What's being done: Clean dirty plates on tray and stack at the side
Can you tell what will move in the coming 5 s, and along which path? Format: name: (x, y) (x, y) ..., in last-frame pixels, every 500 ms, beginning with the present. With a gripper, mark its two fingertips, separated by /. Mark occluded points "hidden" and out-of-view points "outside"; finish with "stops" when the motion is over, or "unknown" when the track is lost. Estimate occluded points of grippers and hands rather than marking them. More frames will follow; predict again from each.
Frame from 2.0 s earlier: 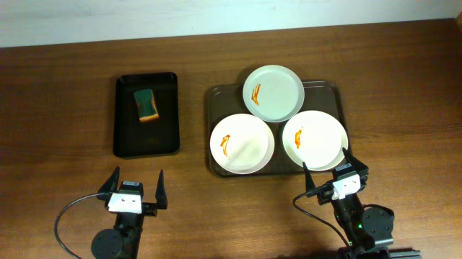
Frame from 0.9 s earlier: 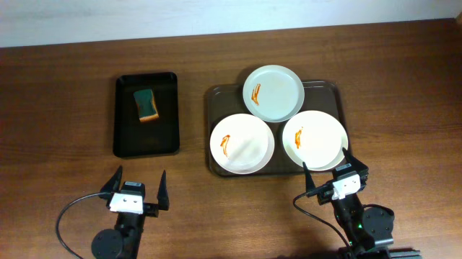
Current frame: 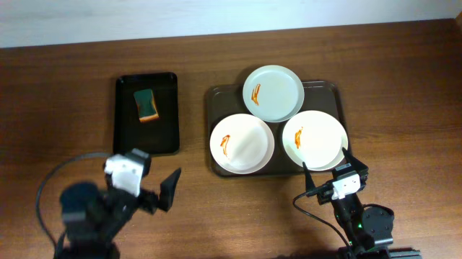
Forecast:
green and orange sponge: (146, 105) (146, 105) hidden (146, 105) (146, 106) (147, 106) (147, 106) (146, 108) (146, 110) (139, 95) (143, 96)
robot's left gripper: (142, 153)/(179, 170) (125, 123)/(160, 120) (155, 123)/(183, 116) (115, 81)/(151, 74) (135, 108)/(163, 102) (146, 112)/(153, 110) (145, 98)/(149, 97) (145, 112)/(150, 111) (133, 110)/(162, 106) (132, 78)/(132, 78) (150, 99)/(150, 99)

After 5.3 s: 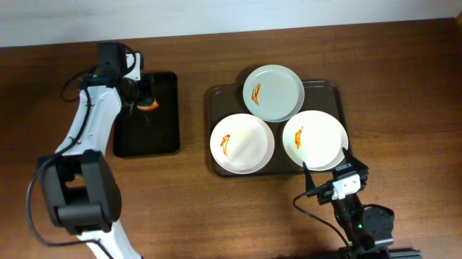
green and orange sponge: (146, 96) (151, 99) (149, 99) (148, 96) (141, 101) (128, 82) (119, 70) (160, 91) hidden hidden hidden
robot's left gripper: (147, 94)/(147, 94) (156, 98)/(156, 98) (157, 94)/(157, 94) (150, 101)/(150, 101) (135, 85)/(135, 85) (137, 100)/(137, 100) (121, 84)/(121, 84) (133, 78)/(133, 78) (244, 141)/(244, 141) (243, 144)/(243, 144) (243, 145)/(243, 145)
robot's right gripper: (305, 163)/(342, 149) (305, 163)/(342, 149) (305, 163)/(342, 149) (305, 163)/(342, 149) (305, 163)/(342, 149) (305, 163)/(342, 149) (305, 163)/(342, 149) (305, 163)/(342, 149) (305, 163)/(342, 149) (305, 163)/(342, 149) (293, 186)/(327, 150)

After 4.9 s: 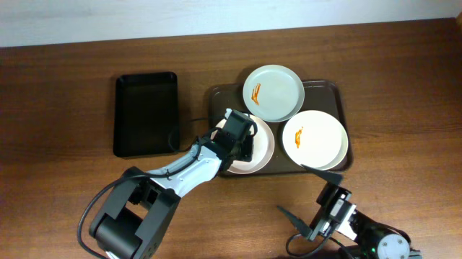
pale blue plate: (274, 93) (274, 93) (274, 93) (272, 92) (264, 89) (263, 89) (263, 89) (263, 89) (263, 89) stops
cream white plate: (315, 140) (315, 140) (315, 140) (313, 139) (307, 134) (308, 134) (315, 136) stops
robot's left gripper: (243, 145)/(243, 145) (243, 145)/(243, 145) (241, 144)/(241, 144) (240, 144)/(240, 144) (240, 144)/(240, 144) (240, 144)/(240, 144) (240, 144)/(240, 144) (240, 144)/(240, 144) (241, 143)/(241, 143) (237, 136)/(238, 136) (238, 134)/(238, 134)
robot's right gripper: (280, 203)/(305, 165) (287, 120)/(314, 109) (298, 117)/(319, 120) (275, 125)/(286, 125) (273, 131)/(284, 131) (270, 127)/(273, 127) (271, 136)/(281, 134) (264, 134)/(274, 133) (269, 139)/(269, 139) (263, 139)/(263, 139) (275, 135)/(275, 135)

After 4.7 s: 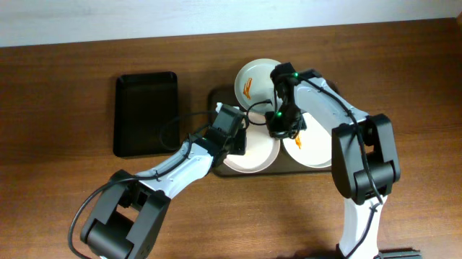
pale pink plate: (248, 142) (246, 141) (245, 141) (244, 141) (243, 142) (242, 142) (242, 143) (252, 134) (260, 126) (271, 119) (304, 103)
robot's left gripper: (235, 137)/(235, 137) (240, 134)/(240, 134) (223, 137)/(223, 137) (235, 133)/(235, 133) (239, 126)/(239, 126) (216, 134)/(216, 134) (224, 132)/(224, 132) (213, 124)/(213, 124) (150, 107)/(150, 107) (148, 120)/(148, 120) (150, 123)/(150, 123)
robot's right gripper: (279, 138)/(279, 138) (274, 138)/(274, 138) (273, 138)/(273, 138) (273, 138)/(273, 138) (272, 139)/(272, 139) (272, 140)/(272, 140) (273, 141)/(273, 141) (276, 135)/(276, 135) (280, 117)/(281, 117) (264, 102)/(264, 102) (268, 96)/(268, 96)

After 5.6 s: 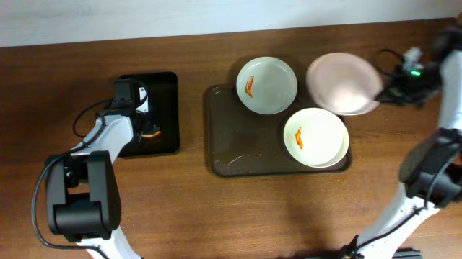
green and orange sponge: (150, 123) (150, 123) (150, 123) (150, 123) (150, 123) (155, 119) (154, 120) (149, 91) (144, 79) (155, 97) (194, 109)
pale pink plate: (344, 83) (391, 117) stops
pale blue plate: (267, 85) (267, 85) (264, 87) (249, 100) (240, 130) (238, 127) (238, 127) (238, 127) (238, 127) (243, 128) (246, 129)
robot's left gripper: (150, 123)/(150, 123) (150, 123)/(150, 123) (150, 122)/(150, 122) (150, 122)/(150, 122) (150, 122)/(150, 122) (155, 118)/(155, 118) (154, 121)/(154, 121) (145, 91)/(145, 91) (141, 84)/(141, 84) (141, 92)/(141, 92) (193, 106)/(193, 106)
robot's right gripper: (383, 100)/(384, 100) (413, 138)/(415, 141) (277, 81)/(308, 82) (275, 111)/(275, 111) (264, 124)/(269, 123) (265, 127)/(266, 127) (265, 127)/(266, 127) (265, 127)/(265, 127) (265, 127)/(265, 127) (266, 129)/(266, 129) (271, 131)/(272, 131)

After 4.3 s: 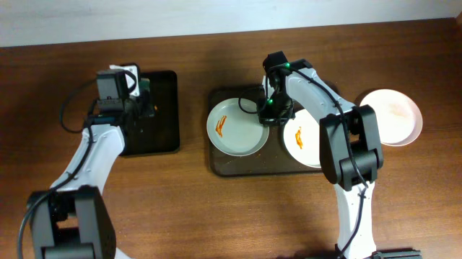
green and orange sponge: (147, 96) (167, 99) (233, 123) hidden hidden hidden hidden hidden (146, 124) stops
pale blue plate: (238, 127) (250, 129) (240, 128) (240, 127) (239, 126) (241, 122) (253, 112) (266, 102) (310, 95) (406, 114) (396, 119)
robot's left gripper: (143, 97)/(143, 97) (167, 100)/(167, 100) (234, 122)/(234, 122) (218, 115)/(218, 115) (235, 114)/(235, 114) (205, 90)/(205, 90) (145, 107)/(145, 107) (143, 123)/(143, 123) stops
robot's right gripper: (265, 127)/(266, 127) (280, 132)/(280, 132) (268, 130)/(269, 130) (267, 130)/(268, 130) (267, 130)/(268, 130) (266, 129)/(267, 129) (287, 108)/(287, 108) (267, 76)/(267, 76) (338, 85)/(338, 85) (438, 137)/(438, 137) (371, 108)/(386, 119)

